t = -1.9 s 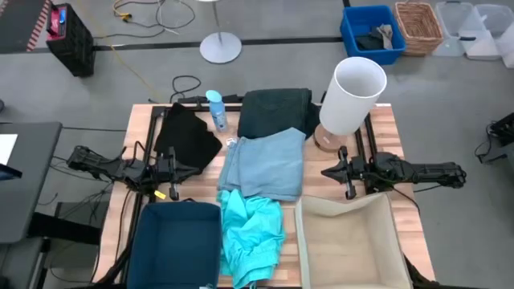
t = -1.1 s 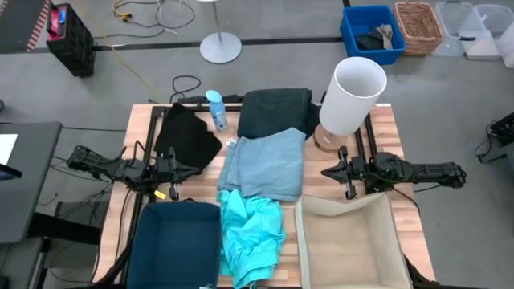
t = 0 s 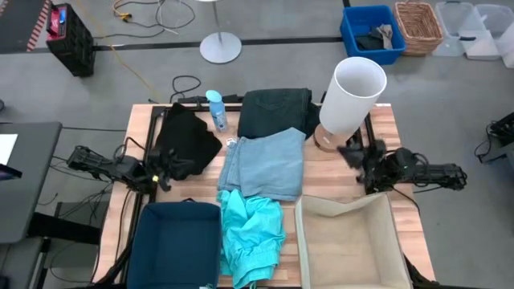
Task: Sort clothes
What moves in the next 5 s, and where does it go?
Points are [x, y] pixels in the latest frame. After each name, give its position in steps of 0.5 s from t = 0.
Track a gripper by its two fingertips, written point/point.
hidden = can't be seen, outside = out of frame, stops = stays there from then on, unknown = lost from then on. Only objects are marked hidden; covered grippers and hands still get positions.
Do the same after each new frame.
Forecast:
light blue jeans: [264, 165] [264, 165] [264, 165] [264, 165] [264, 165] [264, 165] [264, 165] [263, 165] [263, 165] [258, 159] [253, 153]
robot's left gripper: [194, 161]/[194, 161] [189, 154]/[189, 154] [189, 154]/[189, 154] [189, 155]/[189, 155] [188, 152]/[188, 152] [190, 153]/[189, 153] [190, 153]/[189, 153] [190, 153]/[190, 153] [190, 153]/[190, 153] stops
robot's right gripper: [338, 146]/[337, 144] [329, 140]/[328, 138] [276, 144]/[276, 143] [247, 155]/[247, 154] [246, 166]/[247, 164] [240, 187]/[247, 174] [244, 191]/[250, 177] [247, 189]/[252, 178] [250, 185]/[250, 184] [246, 169]/[246, 169] [244, 148]/[244, 148]

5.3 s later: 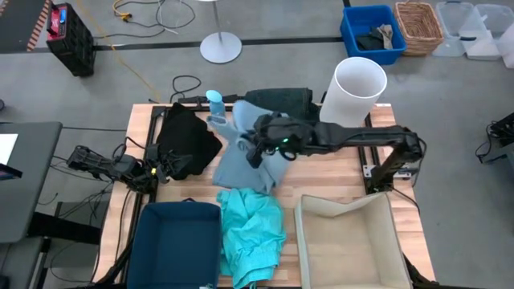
light blue jeans: [250, 150] [248, 132] [254, 116] [265, 105] [291, 102] [321, 113] [329, 134] [344, 150] [349, 153] [318, 141] [266, 144]
robot's left gripper: [193, 156]/[193, 156] [193, 156]/[193, 156] [193, 156]/[193, 156] [193, 156]/[193, 156] [193, 156]/[193, 156] [193, 155]/[193, 155] [193, 155]/[193, 155] [193, 154]/[193, 154] [194, 155]/[194, 155] [184, 146]/[184, 146] [168, 135]/[168, 135]
robot's right gripper: [243, 133]/[243, 132] [254, 109]/[254, 109] [267, 92]/[267, 92] [276, 81]/[276, 81] [317, 84]/[317, 84] [339, 95]/[339, 95] [359, 117]/[359, 117] [391, 132]/[391, 132] [389, 126]/[389, 126] [343, 127]/[343, 127] [275, 130]/[275, 130]

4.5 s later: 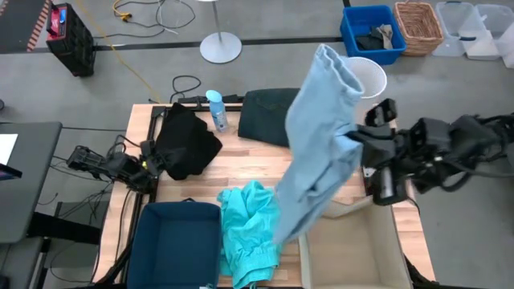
light blue jeans: [318, 141] [266, 144] [226, 158] [214, 163] [212, 182] [210, 211] [208, 226] [208, 232] [207, 237] stops
robot's left gripper: [184, 146]/[184, 146] [168, 135]/[168, 135] [161, 130]/[161, 130] [162, 131]/[162, 131] [166, 133]/[165, 133] stops
robot's right gripper: [343, 127]/[343, 127] [275, 130]/[275, 130] [223, 140]/[223, 140] [212, 142]/[212, 142] [191, 186]/[191, 186] [178, 223]/[178, 223] [175, 235]/[175, 235] [177, 248]/[176, 245] [177, 248]/[174, 234] [194, 221]/[194, 204] [238, 210]/[245, 196]

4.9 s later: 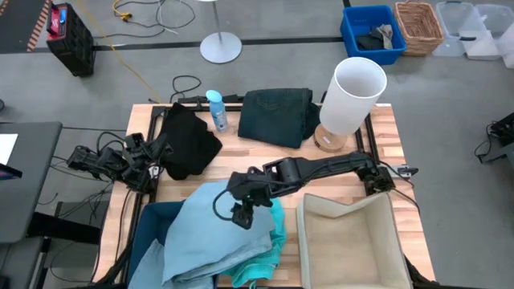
robot's left gripper: [168, 135]/[167, 135] [169, 136]/[169, 136] [170, 136]/[169, 136] [169, 136]/[169, 136] [170, 136]/[169, 136] [170, 136]/[169, 136] [171, 137]/[171, 137] [171, 137]/[171, 137] [172, 137]/[171, 137] [176, 140]/[176, 140] [176, 140]/[176, 140]
robot's right gripper: [232, 211]/[238, 197] [245, 218]/[254, 206] [244, 224]/[252, 214] [248, 221]/[248, 220] [237, 220]/[237, 220] [215, 221]/[215, 221] [203, 228]/[203, 228] [213, 233]/[214, 219] [253, 246]/[253, 228] [261, 252]/[262, 235] [256, 246]/[260, 231]

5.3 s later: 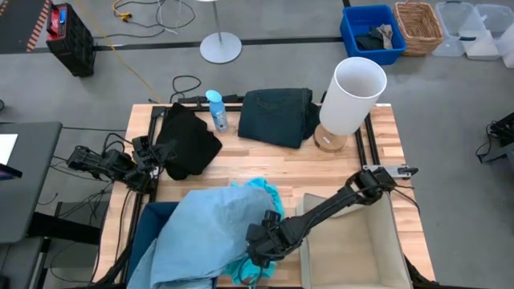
light blue jeans: [201, 238] [201, 238] [199, 238] [197, 238] [193, 238] [191, 241] [190, 245] stops
robot's right gripper: [255, 242]/[259, 228] [255, 233]/[255, 233] [241, 239]/[241, 239] [221, 240]/[221, 240] [199, 234]/[199, 234] [189, 248]/[189, 248] [178, 262]/[178, 262] [182, 263]/[182, 259] [177, 261]/[174, 240] [221, 233]/[224, 215] [240, 227]/[248, 215]

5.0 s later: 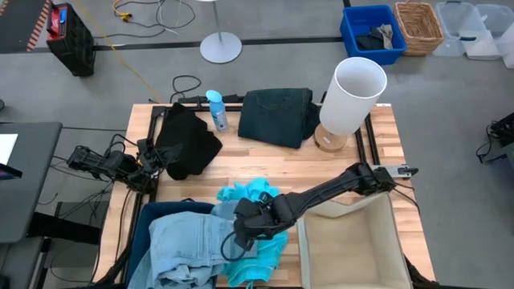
light blue jeans: [190, 248] [190, 248] [189, 248] [185, 250] [181, 251] [176, 253] [174, 252] [178, 252] [183, 252] stops
robot's right gripper: [240, 227]/[248, 215] [245, 221]/[254, 211] [239, 222]/[246, 215] [236, 222]/[236, 221] [213, 224]/[213, 223] [186, 232]/[186, 232] [182, 228]/[182, 228] [180, 235]/[182, 230] [190, 252]/[195, 241] [179, 253]/[180, 238] [197, 246]/[197, 232]

